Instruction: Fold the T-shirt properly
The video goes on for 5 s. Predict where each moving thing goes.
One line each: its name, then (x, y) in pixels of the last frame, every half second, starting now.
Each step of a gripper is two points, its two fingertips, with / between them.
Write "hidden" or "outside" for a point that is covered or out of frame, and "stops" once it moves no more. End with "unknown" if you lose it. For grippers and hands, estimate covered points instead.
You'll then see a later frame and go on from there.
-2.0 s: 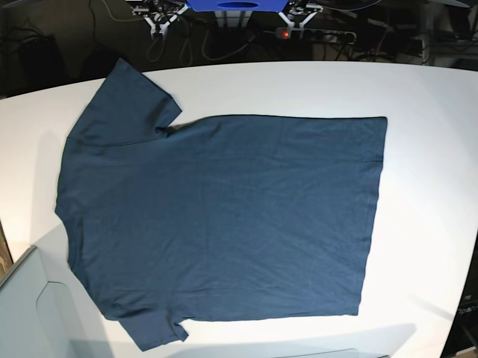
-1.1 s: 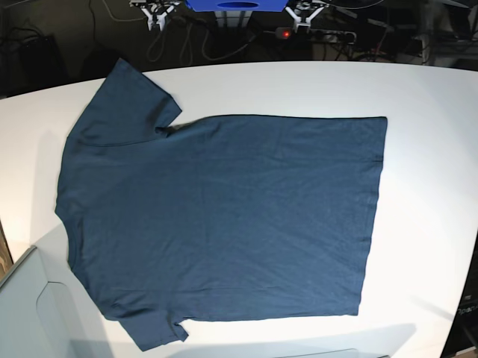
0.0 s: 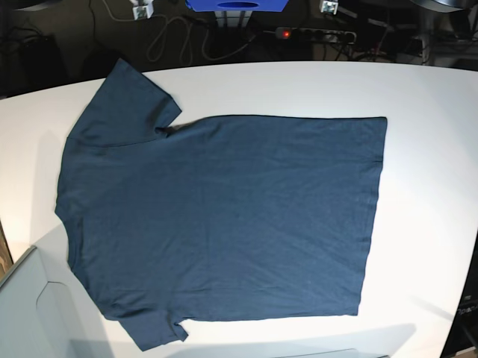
robot's left gripper: outside (334, 12)/(334, 12) (388, 73)/(372, 72) (425, 126)/(407, 131) (402, 122)/(386, 128) (393, 122)/(380, 126) (384, 123)/(383, 123) (388, 119)/(387, 119) (388, 118)/(388, 118) (389, 118)/(388, 118) (391, 123)/(390, 123)
robot's right gripper: (150, 1)/(149, 1) (136, 27)/(136, 27) (143, 56)/(122, 61) (142, 75)/(119, 80) (142, 77)/(119, 83) (141, 85)/(118, 90) (103, 102)/(77, 104) (99, 105)/(74, 107) (106, 98)/(82, 101) (95, 98)/(94, 98) (92, 109)/(90, 109)

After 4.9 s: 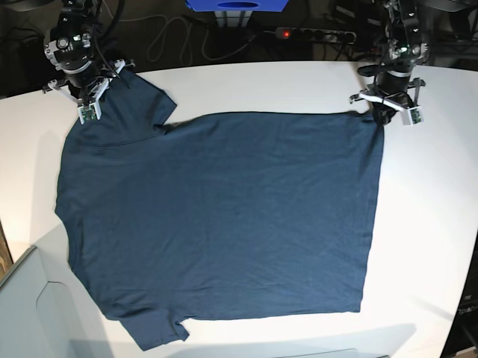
dark blue T-shirt: (210, 209) (210, 209) (210, 209) (211, 206) (214, 202) (216, 198) (216, 198) (216, 198) (216, 194) (217, 186) (214, 178)
robot's left gripper: (390, 121)/(389, 121) (391, 122)/(390, 122) (391, 122)/(390, 123) (391, 122)/(390, 123) (399, 113)/(398, 113) (399, 104)/(398, 104) (398, 104)/(397, 104) (398, 104)/(397, 104) (398, 101)/(397, 101) (400, 89)/(399, 89) (401, 81)/(400, 82)
robot's right gripper: (92, 106)/(91, 107) (105, 103)/(85, 106) (111, 101)/(90, 104) (105, 99)/(104, 99) (98, 96)/(97, 96) (98, 81)/(96, 82) (117, 85)/(94, 92) (113, 82)/(97, 87) (103, 81)/(102, 82) (90, 77)/(89, 77) (85, 66)/(84, 66)

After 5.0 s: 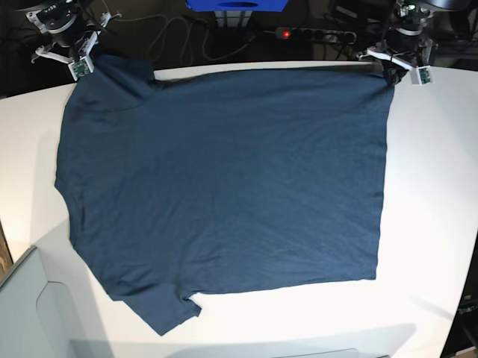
dark blue T-shirt: (214, 178) (212, 177) (213, 192) (214, 205) (214, 206) (214, 207) (214, 208) (214, 209) stops
robot's left gripper: (401, 81)/(400, 82) (399, 93)/(398, 94) (404, 126)/(403, 126) (407, 147)/(406, 147) (406, 152)/(405, 152) (398, 161)/(397, 161) (399, 164)/(398, 165) (399, 166)/(398, 166) (406, 169)/(405, 170) (406, 173)/(405, 173) (421, 161)/(404, 170)
robot's right gripper: (85, 66)/(84, 66) (79, 90)/(78, 91) (70, 145)/(69, 145) (89, 184)/(88, 185) (103, 204)/(102, 204) (102, 207)/(101, 207) (101, 211)/(100, 212) (99, 214)/(98, 215) (88, 212)/(87, 212) (95, 210)/(85, 214) (107, 203)/(79, 214)

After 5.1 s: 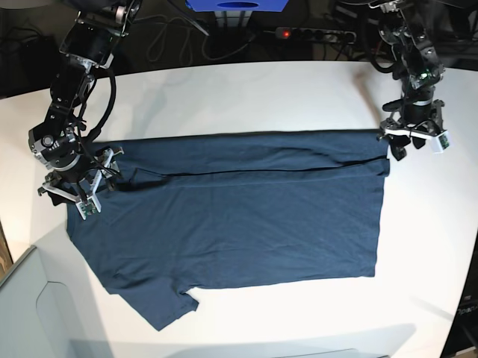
dark blue T-shirt: (215, 213) (215, 213) (215, 213) (216, 213) (216, 213) (216, 213) (216, 213) (215, 213) (214, 208) (215, 227) (219, 220)
robot's left gripper: (423, 151)/(406, 161) (399, 145)/(382, 154) (395, 140)/(381, 147) (387, 141)/(386, 142) (388, 141)/(387, 141) (388, 140)/(387, 140) (388, 140)/(387, 140) (388, 139)/(387, 140) (392, 143)/(391, 144) (404, 175)/(403, 175) (413, 168)/(411, 168)
robot's right gripper: (105, 196)/(77, 208) (105, 181)/(77, 193) (81, 178)/(51, 186) (83, 169)/(55, 177) (71, 150)/(44, 155) (58, 155)/(31, 161) (68, 164)/(42, 167) (60, 165)/(59, 165) (47, 172)/(46, 173) (41, 213)/(40, 213) (43, 211)/(41, 211)

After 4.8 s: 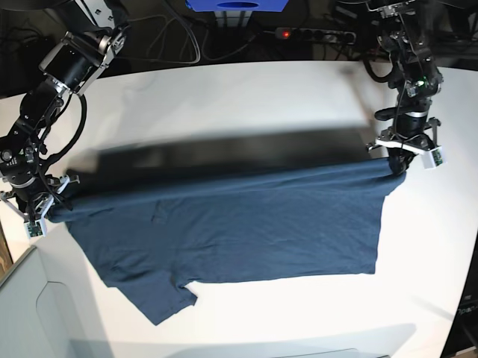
dark blue T-shirt: (217, 228) (220, 207) (223, 194) (223, 179) (223, 166) (222, 162) stops
robot's left gripper: (410, 170)/(408, 170) (408, 151)/(407, 152) (404, 128)/(403, 129) (397, 97)/(395, 98) (396, 89)/(395, 90) (396, 86)/(394, 87) (399, 73)/(389, 77) (407, 62)/(398, 67) (453, 124)/(443, 130) (430, 207)/(414, 218) (407, 223)/(390, 231)
robot's right gripper: (42, 217)/(40, 217) (51, 166)/(50, 166) (58, 141)/(57, 141) (58, 110)/(56, 111) (55, 104)/(54, 105) (54, 96)/(53, 97) (62, 97)/(45, 102) (46, 115)/(21, 120) (62, 168)/(36, 176) (75, 187)/(49, 195) (76, 181)/(50, 189)

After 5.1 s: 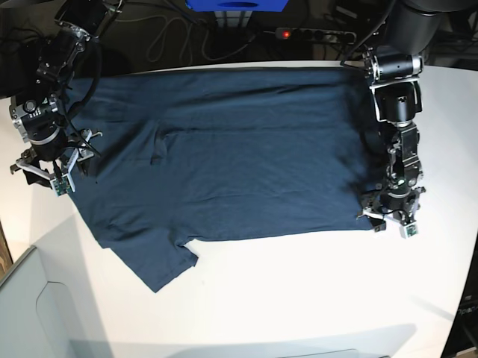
dark blue T-shirt: (221, 160) (221, 160) (221, 160) (222, 160) (222, 160) (221, 155) (220, 151) (220, 133) (210, 130) stops
robot's left gripper: (403, 223)/(385, 230) (397, 225)/(387, 228) (391, 222)/(391, 222) (395, 218)/(394, 218) (395, 217)/(394, 217) (392, 212)/(391, 213) (393, 215)/(392, 215) (406, 196)/(405, 196) (394, 162)/(393, 163) (398, 158)/(389, 161) (403, 160)/(385, 165)
robot's right gripper: (76, 182)/(50, 190) (76, 214)/(51, 220) (106, 252)/(85, 254) (100, 248)/(79, 248) (99, 243)/(92, 242) (84, 249)/(83, 249) (79, 227)/(77, 227) (65, 207)/(63, 207) (68, 185)/(67, 185) (78, 180)/(57, 184) (78, 186)/(54, 191)

